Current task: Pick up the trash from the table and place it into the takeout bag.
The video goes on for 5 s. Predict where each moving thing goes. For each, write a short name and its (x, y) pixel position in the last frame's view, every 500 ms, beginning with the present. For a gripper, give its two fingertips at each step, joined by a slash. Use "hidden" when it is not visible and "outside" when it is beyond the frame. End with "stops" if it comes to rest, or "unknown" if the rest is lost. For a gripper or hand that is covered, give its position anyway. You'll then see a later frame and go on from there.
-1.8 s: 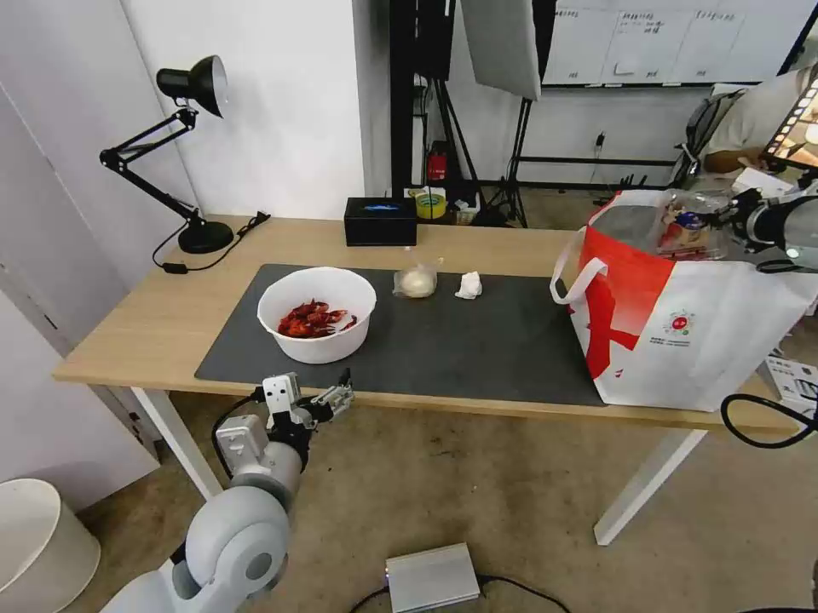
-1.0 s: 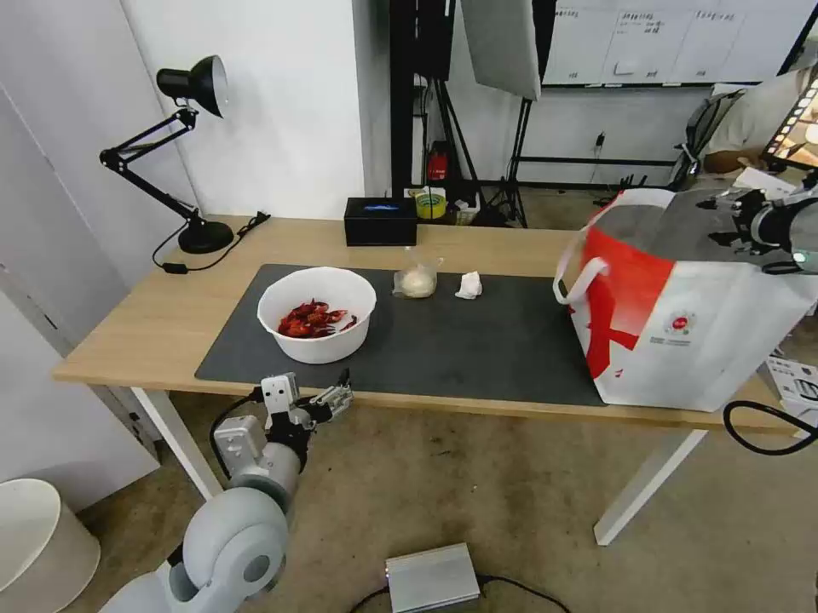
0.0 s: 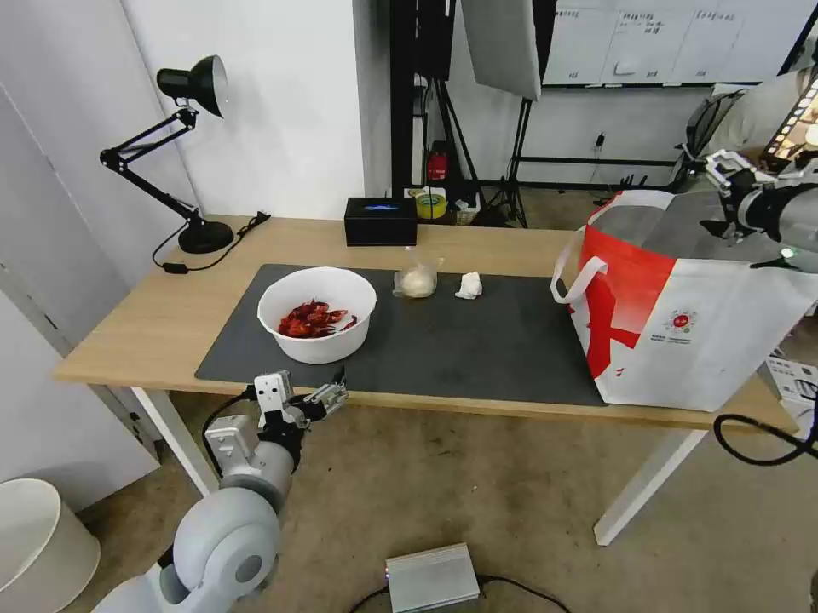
robot's left gripper: (288, 378)/(344, 368) (281, 377)/(337, 368) (268, 379)/(325, 370) (252, 379)/(310, 370) (244, 380)/(303, 371) (241, 383)/(300, 375) (238, 389)/(298, 385) (240, 391)/(299, 391) (241, 395)/(300, 396) (244, 396)/(303, 397) (266, 393)/(322, 397)
robot's right gripper: (707, 220)/(690, 164) (659, 217)/(623, 181) (630, 219)/(575, 221) (610, 263)/(550, 279) (602, 338)/(543, 353) (602, 392)/(542, 400) (591, 397)/(536, 407) (592, 402)/(538, 415) (591, 410)/(537, 423) (570, 386)/(519, 398) (566, 333)/(516, 345)

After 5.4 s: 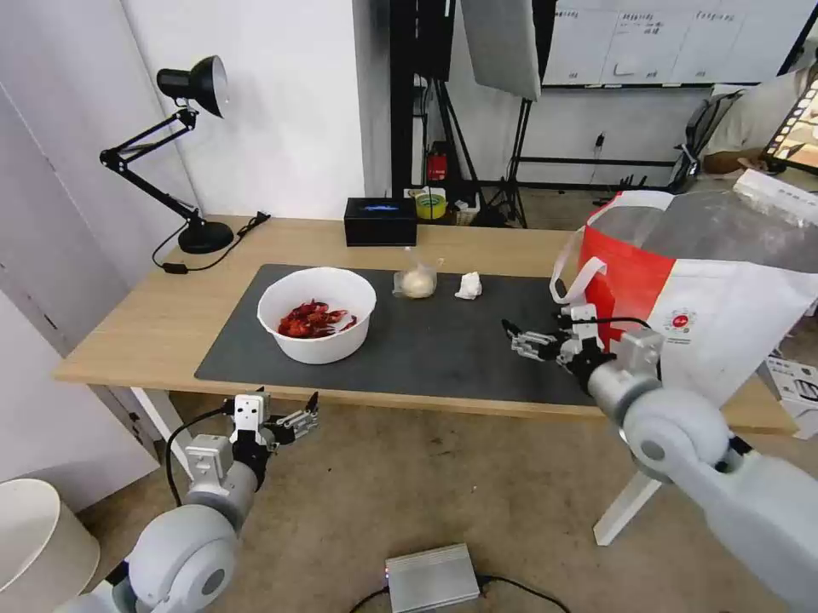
crumpled white tissue: (469, 286) (469, 286) (469, 286) (469, 286) (469, 286) hidden hidden hidden hidden (479, 253) (515, 226)
robot's right gripper: (553, 314)/(504, 322) (528, 302)/(479, 308) (507, 288)/(460, 293) (509, 272)/(463, 276) (506, 272)/(462, 276) (498, 279)/(455, 282) (493, 282)/(458, 284) (487, 286)/(464, 287) (479, 284)/(479, 284) (483, 266)/(483, 266) (518, 234)/(517, 234)

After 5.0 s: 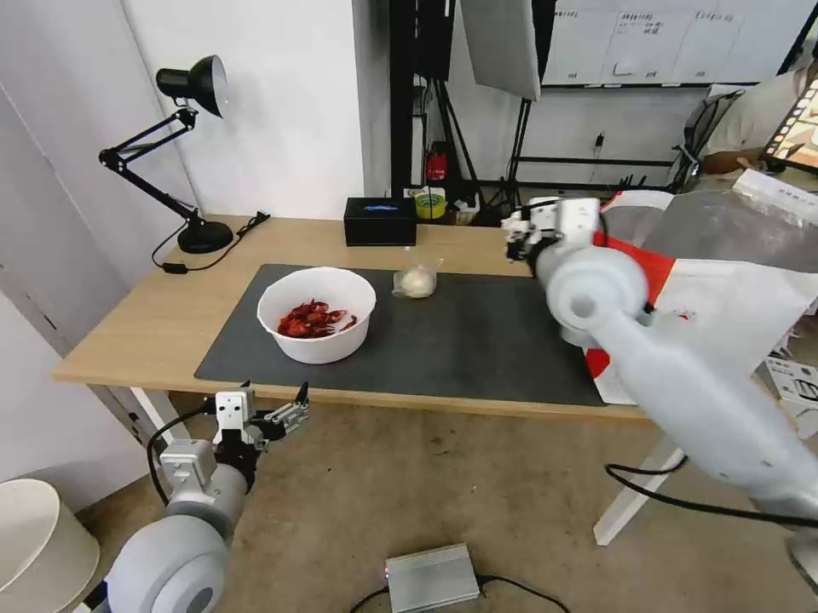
crumpled white tissue: (515, 226) (611, 202) (680, 203) hidden hidden hidden hidden hidden hidden hidden hidden
robot's right gripper: (518, 234)/(517, 234) (615, 210)/(614, 210) (675, 215)/(675, 214) (692, 236)/(678, 235) (716, 243)/(659, 238) (696, 187)/(625, 178) (625, 252)/(556, 261) (595, 333)/(533, 345) (595, 396)/(534, 408) (598, 419)/(537, 430) (597, 420)/(535, 431)

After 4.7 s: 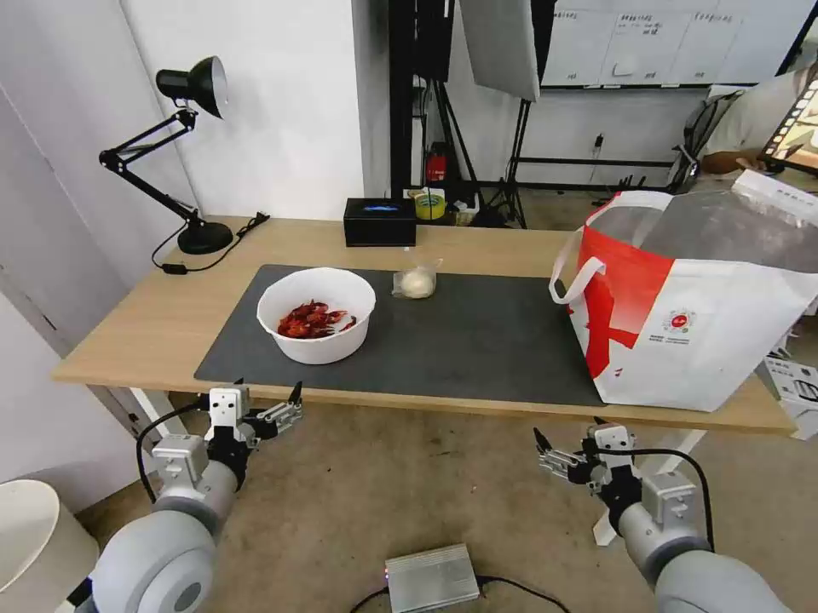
bun in clear plastic wrapper: (415, 280) (415, 280) (415, 280) (415, 280) (415, 280) (415, 280) (415, 280) (414, 281) (415, 279) (434, 268) (465, 248)
robot's left gripper: (240, 383)/(301, 385) (238, 386)/(299, 388) (233, 380)/(296, 382) (233, 383)/(295, 384) (227, 388)/(289, 387) stops
robot's right gripper: (597, 422)/(536, 432) (588, 411)/(527, 422) (546, 350)/(494, 367) (512, 287)/(465, 302) (472, 260)/(429, 270) (448, 254)/(407, 260) (438, 263)/(398, 272) (436, 277)/(397, 286) (432, 281)/(403, 287) (435, 274)/(428, 275) (461, 257)/(457, 257)

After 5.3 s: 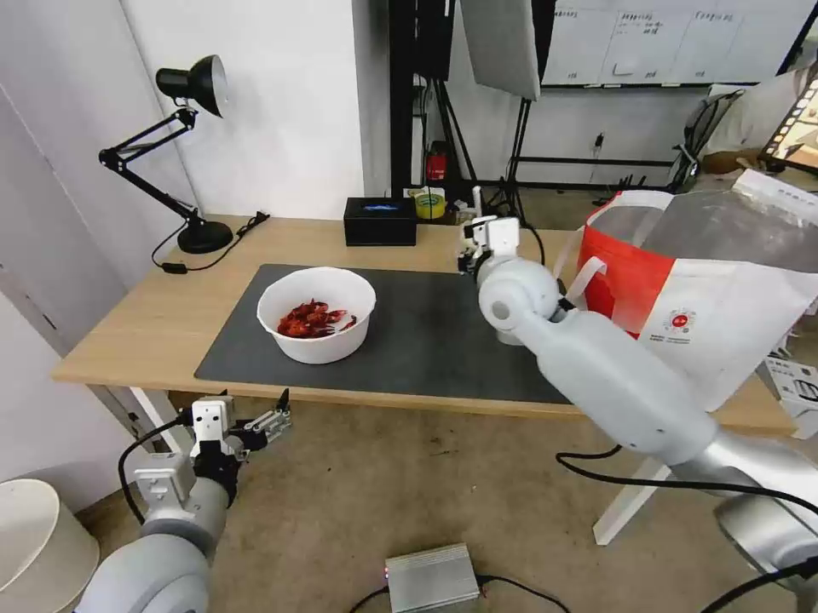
bun in clear plastic wrapper: (478, 238) (530, 222) (579, 204) (620, 186) (656, 183) (675, 216) (672, 226) (667, 226) hidden hidden hidden
robot's left gripper: (223, 395)/(288, 391) (226, 397)/(291, 394) (233, 398)/(297, 395) (237, 392)/(301, 392) (245, 393)/(308, 393) stops
robot's right gripper: (477, 247)/(474, 247) (529, 230)/(525, 231) (584, 210)/(580, 211) (606, 183)/(602, 183) (660, 184)/(655, 184) (681, 225)/(676, 224) (690, 238)/(663, 238) (716, 237)/(647, 237) (721, 234)/(644, 233) (727, 193)/(649, 189) (682, 191)/(608, 190)

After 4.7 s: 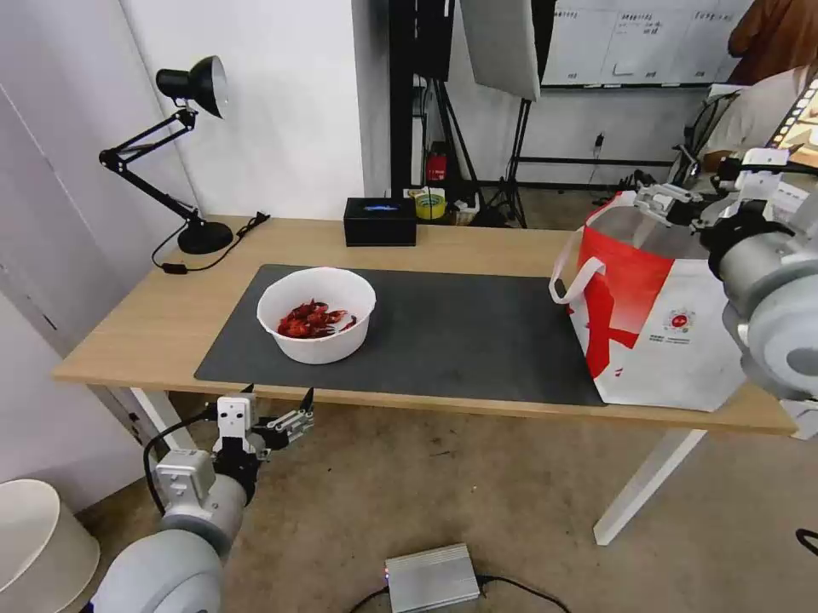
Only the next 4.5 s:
robot's left gripper: (250, 389)/(313, 390) (243, 388)/(307, 389) (236, 383)/(301, 383) (237, 382)/(299, 383) (238, 383)/(300, 383) (237, 382)/(300, 382) (219, 362)/(282, 360) (195, 323)/(255, 315) (225, 322)/(277, 308) (238, 324)/(289, 311)
robot's right gripper: (714, 179)/(637, 173) (647, 224)/(577, 225) (619, 311)/(552, 320) (613, 371)/(548, 384) (625, 412)/(557, 419) (623, 424)/(556, 430) stops

